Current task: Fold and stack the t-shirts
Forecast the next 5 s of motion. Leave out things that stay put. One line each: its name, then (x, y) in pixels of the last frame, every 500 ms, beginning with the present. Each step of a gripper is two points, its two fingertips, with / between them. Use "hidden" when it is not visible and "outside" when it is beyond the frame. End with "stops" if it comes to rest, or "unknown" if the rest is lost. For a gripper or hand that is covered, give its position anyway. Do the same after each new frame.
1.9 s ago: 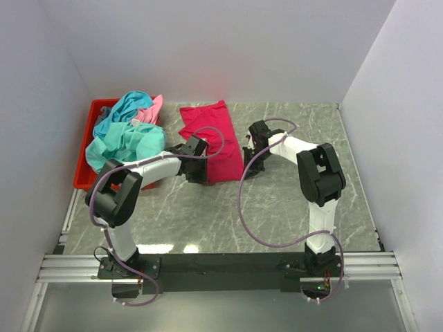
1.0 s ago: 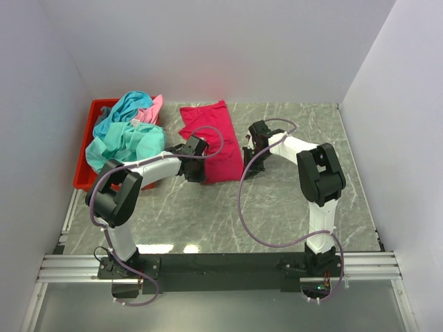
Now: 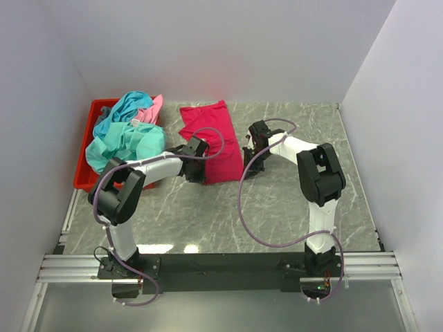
crimson t-shirt: (213, 142) (209, 147) (209, 149) (211, 150) (212, 153) (213, 154) (213, 154) (213, 154) (213, 154) (217, 161) (223, 172)
robot's left gripper: (203, 182)/(203, 182) (196, 188)/(196, 188) (191, 193)/(199, 193) (189, 198)/(205, 196) (190, 195)/(203, 192) (190, 196)/(200, 194) (192, 196)/(200, 194) (198, 198)/(198, 198) (199, 198)/(199, 198) (198, 203)/(198, 203) (199, 207)/(199, 207)
robot's right gripper: (243, 179)/(243, 179) (244, 179)/(244, 179) (245, 180)/(245, 180) (245, 186)/(245, 186) (244, 190)/(244, 190) (243, 190)/(247, 190) (245, 185)/(251, 185) (241, 189)/(248, 189) (244, 192)/(244, 192) (248, 193)/(248, 193) (257, 202)/(257, 202)

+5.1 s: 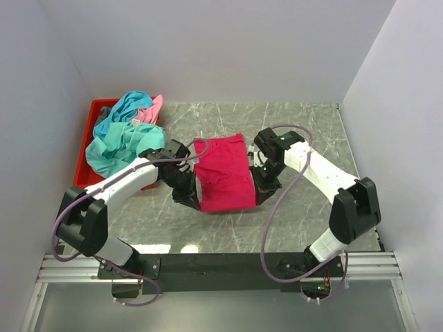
crimson t-shirt: (224, 174) (223, 171) (223, 168) (222, 167) (223, 165) stops
robot's left gripper: (199, 208)/(199, 208) (204, 186)/(204, 186) (202, 164)/(202, 164) (202, 155)/(202, 155) (203, 151)/(203, 151) (203, 149)/(203, 149) (197, 134)/(201, 133) (209, 147)/(214, 146) (215, 185)/(219, 185) (213, 187)/(217, 187) (220, 163)/(225, 163)
robot's right gripper: (258, 204)/(258, 204) (249, 184)/(249, 184) (238, 160)/(238, 160) (236, 154)/(236, 154) (239, 150)/(239, 150) (240, 150)/(240, 150) (236, 143)/(244, 144) (226, 151)/(233, 152) (230, 179)/(237, 179) (234, 182)/(241, 182) (240, 168)/(248, 170)

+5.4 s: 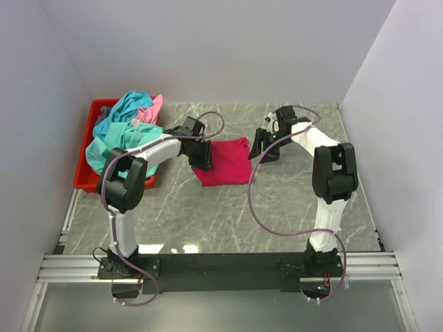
crimson t-shirt: (224, 163) (224, 163) (224, 163) (229, 159) (270, 151) (303, 143) (314, 139) (318, 137) (322, 136) (325, 137) (327, 137)
robot's left gripper: (207, 169)/(213, 169) (203, 173)/(208, 173) (204, 173)/(210, 172) (206, 169)/(211, 168) (200, 170)/(205, 169) (196, 177)/(202, 176) (193, 180)/(199, 179) (192, 181)/(198, 180) (192, 178)/(199, 177) (190, 164)/(198, 162) (170, 146)/(189, 139)
robot's right gripper: (249, 159)/(259, 162) (242, 157)/(253, 162) (227, 160)/(238, 163) (237, 161)/(237, 161) (286, 149)/(286, 149) (321, 143)/(321, 143) (326, 139)/(327, 139) (334, 139)/(334, 138) (328, 137)/(342, 136) (325, 124)/(346, 125) (269, 131)/(288, 132)

